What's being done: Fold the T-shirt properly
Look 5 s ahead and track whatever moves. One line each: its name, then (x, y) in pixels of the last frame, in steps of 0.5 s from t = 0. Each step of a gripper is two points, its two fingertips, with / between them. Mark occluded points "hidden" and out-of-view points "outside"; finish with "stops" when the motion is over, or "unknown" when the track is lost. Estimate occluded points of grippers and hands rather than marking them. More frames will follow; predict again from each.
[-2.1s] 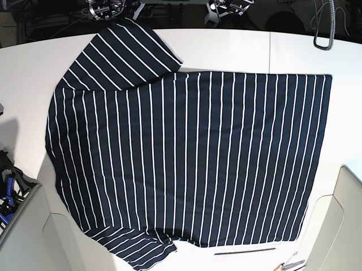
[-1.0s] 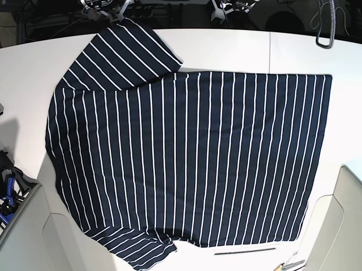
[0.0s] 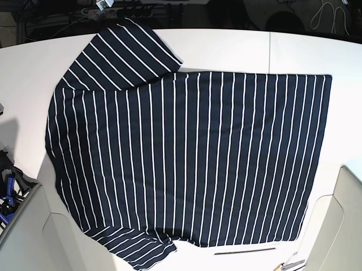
robot's left gripper: outside outside outside (341, 16)/(330, 15) (351, 36)/(336, 35) (361, 66)/(343, 64) (356, 78)/(340, 78) (347, 92)/(332, 94) (333, 85)/(320, 87) (314, 81)/(309, 80) (317, 86)/(316, 86)
robot's right gripper: outside outside outside (90, 37)/(78, 45) (70, 50)/(54, 54) (86, 45)/(72, 49) (109, 46)/(94, 49) (111, 47)/(97, 49) (111, 47)/(97, 49) (118, 47)/(106, 48) (104, 53)/(103, 53)

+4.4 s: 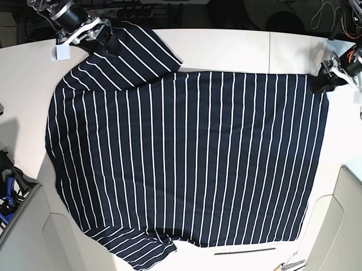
navy T-shirt with white stripes: (181, 151) (183, 154) (186, 158) (184, 177) (181, 184) stops
robot's left gripper: (318, 82)/(307, 82) (314, 84)/(313, 84) (333, 99)/(332, 99) (331, 145)/(329, 145) (310, 171)/(309, 171) (315, 166)/(305, 166) (339, 164)/(331, 168) (333, 144)/(322, 149) (318, 141)/(307, 146) (316, 144)/(307, 148) (312, 152)/(311, 152)
robot's right gripper: (118, 48)/(104, 49) (109, 48)/(108, 48) (86, 78)/(85, 78) (80, 124)/(80, 124) (81, 156)/(80, 156) (96, 156)/(83, 152) (61, 145)/(50, 140) (44, 120)/(33, 113) (52, 116)/(43, 108) (82, 128)/(73, 121) (81, 126)/(80, 125)

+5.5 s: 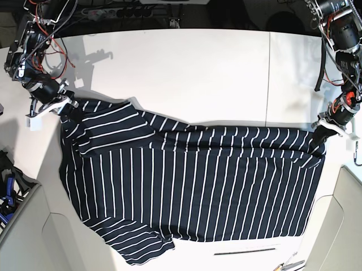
navy T-shirt with white stripes: (182, 182) (184, 158) (180, 142) (176, 130) stops
robot's left gripper: (315, 144)/(314, 144) (325, 112)/(324, 112) (320, 85)/(320, 86) (314, 73)/(313, 73) (316, 71)/(308, 72) (357, 76)/(350, 78) outside/(360, 108) (348, 135)/(335, 135) (337, 157)/(325, 161) (326, 162)/(314, 169) (316, 164)/(304, 171)
robot's right gripper: (80, 122)/(79, 122) (70, 106)/(69, 106) (63, 86)/(62, 86) (51, 76)/(50, 76) (55, 76)/(45, 74) (8, 99)/outside (3, 153)/outside (44, 185)/(34, 180) (54, 176)/(42, 168) (63, 178)/(51, 171) (78, 181)/(66, 174)

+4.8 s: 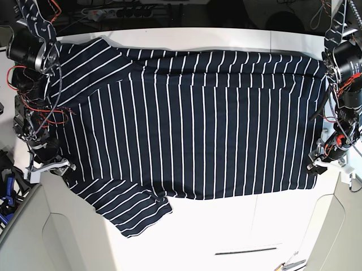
navy T-shirt with white stripes: (174, 128) (174, 128) (174, 128) (174, 128) (174, 125) (174, 119) (173, 113) (173, 112) (173, 112) (173, 112) (173, 108)
robot's left gripper: (316, 164)/(304, 171) (309, 166)/(298, 173) (302, 169)/(301, 170) (304, 177)/(303, 177) (318, 181)/(317, 181) (316, 149)/(315, 149) (311, 147)/(310, 147) (312, 147)/(311, 147) (312, 147)/(311, 147) (308, 147)/(307, 148) (312, 149)/(311, 149)
robot's right gripper: (75, 181)/(63, 174) (83, 182)/(71, 176) (77, 177)/(77, 177) (75, 186)/(74, 186) (64, 179)/(63, 179) (61, 150)/(60, 150) (62, 152)/(49, 149) (51, 182)/(38, 177) (89, 187)/(77, 183) (110, 186)/(97, 182) (101, 191)/(101, 191)

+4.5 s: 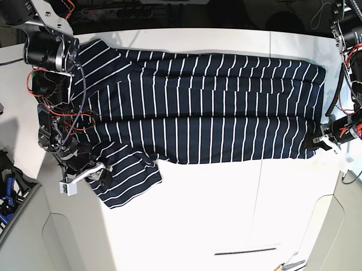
navy T-shirt with white stripes: (173, 112) (173, 108) (173, 104) (172, 99) (172, 91) (170, 87) stops
robot's left gripper: (308, 147)/(307, 148) (314, 150)/(313, 150) (321, 146)/(320, 146) (318, 129)/(317, 128) (331, 112)/(330, 112) (327, 96)/(324, 96) (350, 106)/(344, 106) (350, 93)/(339, 94) (339, 82)/(329, 84) (321, 81)/(310, 81) (314, 82)/(309, 82)
robot's right gripper: (110, 186)/(98, 182) (101, 192)/(100, 192) (90, 180)/(89, 180) (82, 148)/(82, 149) (70, 111)/(69, 111) (75, 89)/(74, 89) (62, 99)/(49, 99) (53, 104)/(53, 104) (59, 95)/(58, 95) (59, 96)/(59, 96) (60, 100)/(59, 100)

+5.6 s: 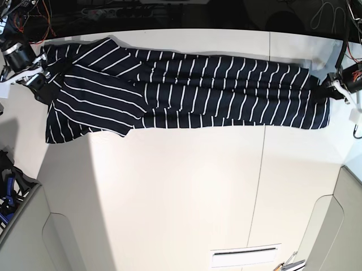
navy T-shirt with white stripes: (170, 91) (180, 102) (186, 106) (184, 108) (165, 102) (157, 100) stops
robot's left gripper: (315, 99)/(314, 99) (323, 129)/(322, 129) (331, 144)/(330, 144) (316, 148)/(314, 147) (265, 121)/(263, 119) (228, 116)/(227, 114) (207, 121)/(199, 114) (163, 96)/(153, 80) (164, 96)/(154, 80) (164, 96)/(154, 80) (166, 100)/(155, 84)
robot's right gripper: (51, 105)/(50, 105) (48, 107)/(43, 105) (48, 109)/(43, 107) (48, 109)/(43, 107) (48, 109)/(43, 107) (52, 108)/(39, 103) (71, 106)/(57, 103) (76, 103)/(60, 100) (79, 97)/(65, 93) (85, 104)/(73, 99) (102, 101)/(96, 101)

